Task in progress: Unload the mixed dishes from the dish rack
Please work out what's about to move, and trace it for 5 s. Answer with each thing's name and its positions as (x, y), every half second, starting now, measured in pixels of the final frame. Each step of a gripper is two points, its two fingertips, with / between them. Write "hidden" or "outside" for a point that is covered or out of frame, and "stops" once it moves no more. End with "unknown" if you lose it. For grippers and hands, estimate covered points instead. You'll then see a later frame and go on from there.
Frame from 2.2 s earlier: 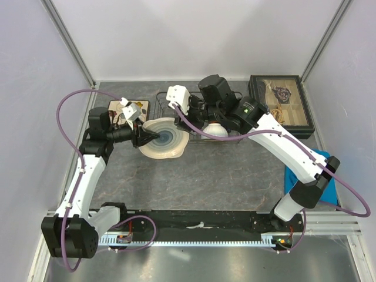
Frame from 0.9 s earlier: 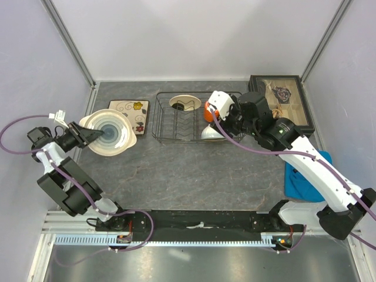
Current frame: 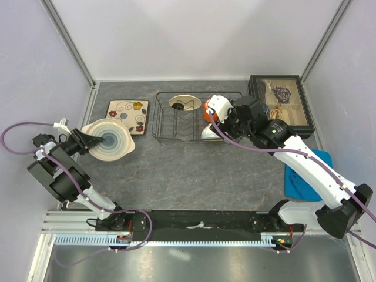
cream plate with blue rings: (108, 140) (117, 125) (119, 114) (122, 112) (124, 112) (125, 113) stops
robot's left gripper: (103, 140)/(104, 139) (110, 126)/(111, 124) (114, 115)/(115, 113) (118, 115)/(119, 112) (118, 115)/(119, 112) (120, 116)/(120, 113) (120, 118)/(121, 112) (120, 120)/(122, 111) (118, 123)/(121, 113) (115, 125)/(120, 114) (114, 125)/(119, 114)
robot's right gripper: (220, 132)/(230, 116) (216, 133)/(225, 118) (214, 134)/(223, 119) (214, 134)/(223, 120) (214, 135)/(222, 120) (213, 135)/(222, 120) (213, 135)/(222, 120) (213, 136)/(222, 121) (213, 137)/(222, 122) stops

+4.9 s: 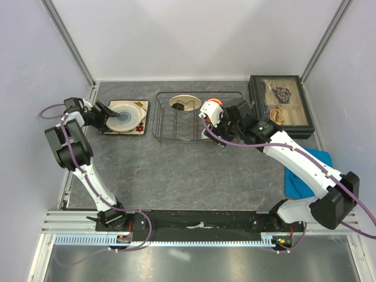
robot's left gripper: (114, 126)/(119, 115) (113, 125)/(119, 114) (111, 127)/(117, 117) (109, 129)/(115, 118) (104, 127)/(110, 116) (98, 126)/(106, 116) (97, 126)/(106, 118) (97, 126)/(107, 120) (97, 126)/(108, 120) (97, 126)/(108, 120) (95, 124)/(107, 119)
robot's right gripper: (214, 139)/(222, 124) (213, 139)/(222, 124) (214, 139)/(222, 123) (214, 138)/(223, 123) (207, 125)/(217, 107) (196, 111)/(206, 94) (190, 105)/(199, 89) (188, 102)/(193, 93) (188, 98)/(190, 93) (189, 96)/(190, 95) (190, 96)/(190, 94)

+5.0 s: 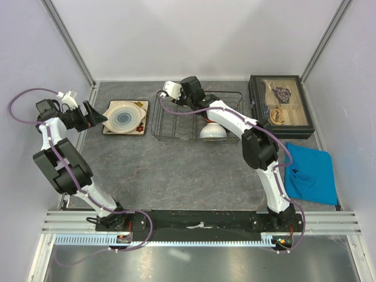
small cream plate with dark patch: (184, 99) (184, 97) (176, 109) (171, 128) (170, 131) (170, 132) (164, 126) (143, 112) (124, 102) (120, 108) (120, 112)
robot's left gripper: (95, 124)/(107, 119) (97, 121)/(108, 119) (118, 109)/(129, 117) (144, 116)/(151, 133) (159, 124)/(162, 135) (160, 126)/(160, 126) (156, 123)/(156, 123) (127, 109)/(127, 109) (115, 107)/(115, 107) (112, 113)/(112, 113) (112, 118)/(112, 118)
robot's right gripper: (190, 96)/(190, 94) (191, 88)/(192, 86) (182, 104)/(182, 103) (181, 121)/(181, 120) (178, 124)/(178, 123) (178, 125)/(178, 123) (179, 132)/(184, 113) (182, 127)/(190, 108) (184, 130)/(192, 111) (189, 134)/(197, 114) (191, 137)/(198, 118)

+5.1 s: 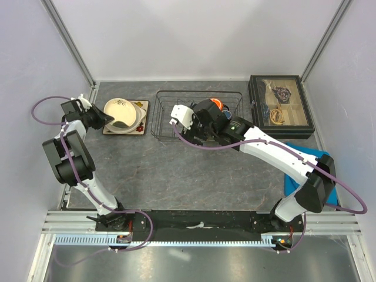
robot's left gripper: (113, 119)/(113, 119) (114, 121)/(114, 120) (112, 124)/(117, 119) (110, 124)/(118, 116) (108, 124)/(117, 116) (105, 123)/(115, 115) (102, 116)/(114, 111) (104, 120)/(118, 119) (104, 121)/(118, 121) stops
robot's right gripper: (191, 137)/(198, 118) (193, 141)/(201, 121) (194, 141)/(202, 121) (194, 141)/(202, 121) (195, 141)/(203, 122) (200, 135)/(209, 116) (208, 128)/(218, 110) (213, 138)/(220, 119) (213, 142)/(220, 123) (213, 139)/(220, 120) (214, 137)/(220, 118)

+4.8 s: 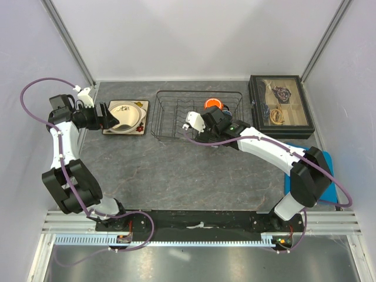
robot's right gripper: (213, 137)/(220, 119) (213, 136)/(220, 117) (214, 131)/(221, 113) (213, 132)/(219, 115) (214, 131)/(218, 118) (215, 129)/(218, 121) (217, 127)/(219, 122) (217, 123)/(218, 120) stops

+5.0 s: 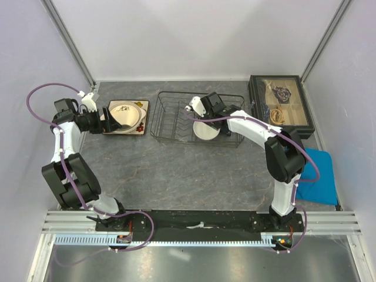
white bowl: (207, 129) (207, 128) (207, 128) (207, 128) (207, 128) (208, 128) (208, 128) (207, 124) (204, 113) (195, 118) (188, 118)
robot's left gripper: (108, 127)/(121, 126) (108, 128)/(121, 126) (108, 128)/(121, 126) (109, 128)/(122, 127) (109, 128)/(122, 127) (109, 128)/(122, 127) (109, 128)/(122, 127) (109, 128)/(122, 127) (121, 122)/(132, 124) (153, 113)/(164, 121) (158, 109)/(172, 116)
robot's right gripper: (216, 123)/(220, 117) (214, 125)/(217, 119) (214, 122)/(216, 118) (213, 121)/(215, 118) (213, 120)/(215, 118) (215, 119)/(216, 118) (216, 119)/(217, 118) (215, 114)/(215, 114) (213, 102)/(213, 102) (208, 105)/(208, 105) (196, 108)/(196, 108)

